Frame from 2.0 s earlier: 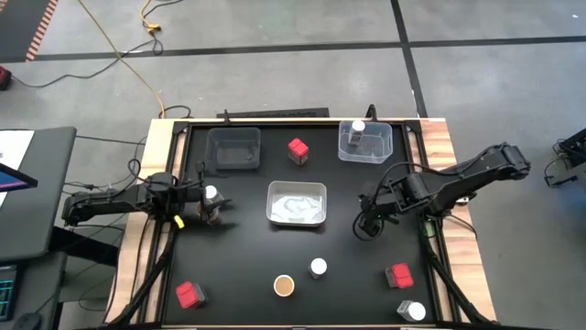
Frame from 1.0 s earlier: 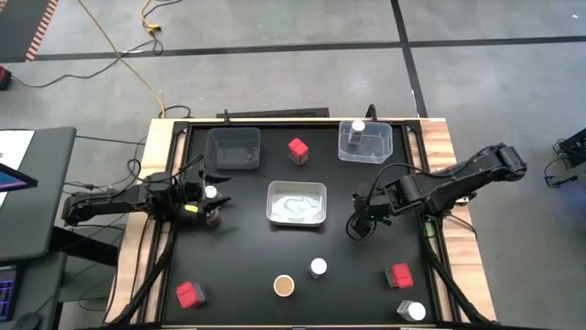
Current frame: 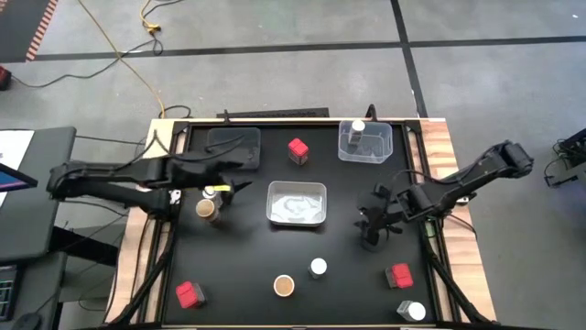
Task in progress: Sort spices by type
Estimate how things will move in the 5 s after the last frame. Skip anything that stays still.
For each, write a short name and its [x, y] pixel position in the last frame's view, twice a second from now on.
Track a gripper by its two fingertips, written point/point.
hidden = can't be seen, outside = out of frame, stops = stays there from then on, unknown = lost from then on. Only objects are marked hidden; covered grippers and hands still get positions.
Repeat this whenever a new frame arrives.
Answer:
red-capped spice jar: [298, 151] [298, 151] [298, 151] [298, 151] [298, 151] [298, 151] [298, 151] [299, 150] [300, 148] [303, 162] [309, 185]
robot's left gripper: [246, 164]/[253, 181] [279, 155]/[289, 173] [295, 135]/[302, 152] [300, 129]/[296, 148] [300, 139]/[291, 155] [304, 139]/[295, 155] [305, 142]/[296, 158] [300, 146]/[295, 157] [300, 144]/[295, 155] [305, 134]/[304, 147] [307, 173]/[307, 187]
robot's right gripper: [354, 226]/[359, 210] [350, 222]/[351, 206] [349, 221]/[350, 205] [344, 210]/[348, 196] [343, 201]/[348, 189] [343, 201]/[348, 189] [343, 201]/[348, 189] [343, 201]/[348, 189] [343, 203]/[348, 191] [343, 205]/[348, 192] [345, 211]/[348, 197]

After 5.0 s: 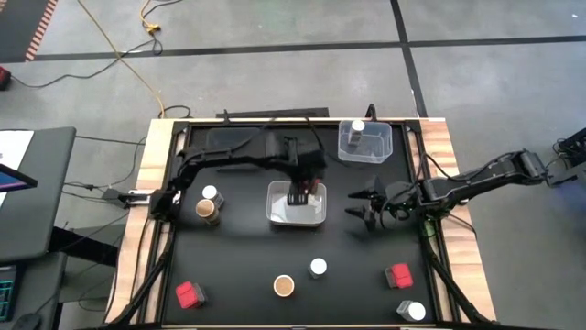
red-capped spice jar: [309, 185] [308, 198] stops
robot's left gripper: [307, 173]/[307, 187] [306, 188]/[306, 200] [305, 189]/[304, 202] [309, 187]/[308, 202] [314, 186]/[312, 201] [314, 186]/[313, 200] [314, 185]/[312, 202] [314, 180]/[314, 198] [295, 184]/[302, 201] [273, 188]/[282, 206] [228, 188]/[239, 200]
robot's right gripper: [345, 211]/[348, 197] [346, 214]/[348, 200] [345, 214]/[348, 200] [345, 210]/[348, 197] [345, 210]/[348, 197] [344, 210]/[348, 197] [344, 210]/[348, 197] [345, 212]/[348, 199] [348, 219]/[349, 204] [350, 224]/[350, 210] [346, 213]/[350, 201]

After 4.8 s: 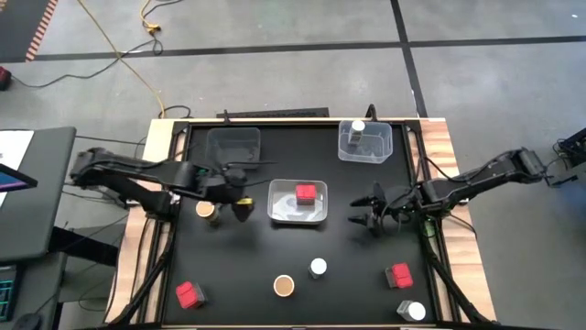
glass spice jar with wooden lid: [209, 213] [209, 213] [209, 213] [209, 213] [209, 213] [209, 213] [209, 213] [209, 213] [210, 214] [216, 222] [226, 233]
robot's left gripper: [243, 189]/[254, 202] [219, 183]/[231, 195] [221, 180]/[232, 192] [219, 178]/[235, 191] [206, 185]/[224, 194] [196, 195]/[216, 203] [194, 204]/[214, 212] [200, 206]/[219, 213] [201, 210]/[216, 213] [210, 221]/[226, 218] [221, 235]/[238, 231]
robot's right gripper: [348, 219]/[350, 205] [345, 206]/[350, 196] [345, 200]/[351, 190] [345, 199]/[351, 189] [345, 199]/[351, 189] [345, 199]/[351, 190] [345, 199]/[351, 190] [345, 199]/[351, 190] [345, 199]/[351, 190] [345, 200]/[352, 190] [350, 203]/[356, 192]

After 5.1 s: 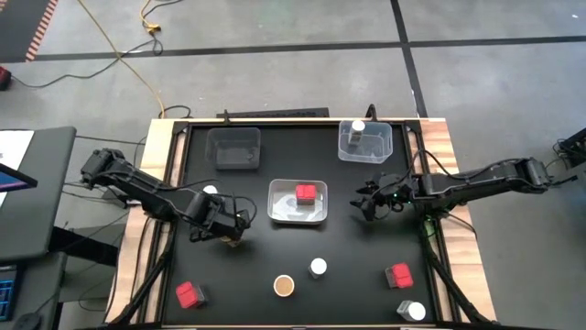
glass spice jar with wooden lid: [228, 236] [235, 237] [232, 224] stops
robot's left gripper: [221, 235]/[238, 231] [227, 238]/[243, 230] [222, 225]/[237, 216] [221, 219]/[234, 207] [224, 217]/[238, 204] [224, 219]/[237, 205] [224, 219]/[237, 205] [223, 218]/[237, 206] [221, 219]/[236, 208] [221, 222]/[238, 211] [220, 222]/[242, 210]

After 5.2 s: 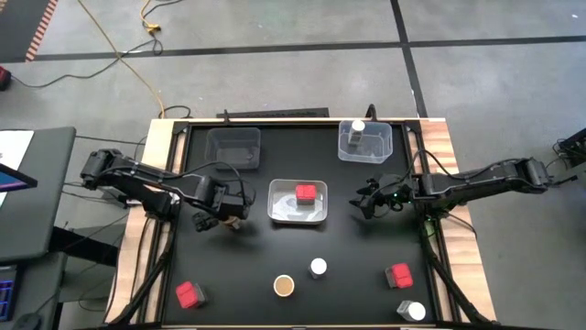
glass spice jar with wooden lid: [231, 219] [231, 219] [231, 219] [231, 219] [231, 219] [231, 219] [231, 219] [231, 219] [231, 219] [235, 216] [241, 171]
robot's left gripper: [219, 222]/[242, 212] [214, 208]/[238, 199] [236, 195]/[254, 211] [247, 191]/[257, 215] [249, 189]/[246, 217] [240, 195]/[234, 222] [238, 200]/[229, 224] [235, 207]/[222, 228] [237, 210]/[226, 226] [236, 209]/[229, 225] [237, 160]/[239, 177]
robot's right gripper: [349, 202]/[356, 193] [349, 202]/[356, 193] [349, 202]/[356, 192] [347, 202]/[353, 192] [348, 201]/[357, 189] [352, 223]/[363, 211] [349, 229]/[361, 218] [348, 227]/[360, 216] [347, 225]/[360, 214] [347, 225]/[360, 214] [354, 219]/[366, 207]

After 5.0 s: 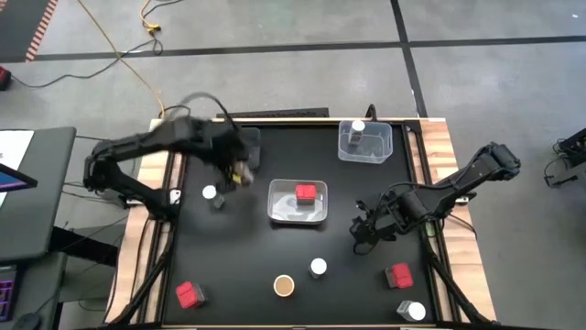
glass spice jar with wooden lid: [241, 171] [224, 135] [227, 137] [222, 140] stops
robot's left gripper: [237, 160]/[239, 177] [224, 125]/[228, 139] [227, 127]/[232, 139] [220, 128]/[226, 139] [221, 128]/[227, 140] [217, 129]/[223, 140] [218, 126]/[225, 138] [219, 125]/[226, 137] [218, 126]/[225, 138] [217, 124]/[226, 138] [213, 125]/[224, 137]
robot's right gripper: [354, 219]/[366, 207] [352, 212]/[365, 202] [352, 208]/[366, 199] [352, 202]/[366, 193] stops

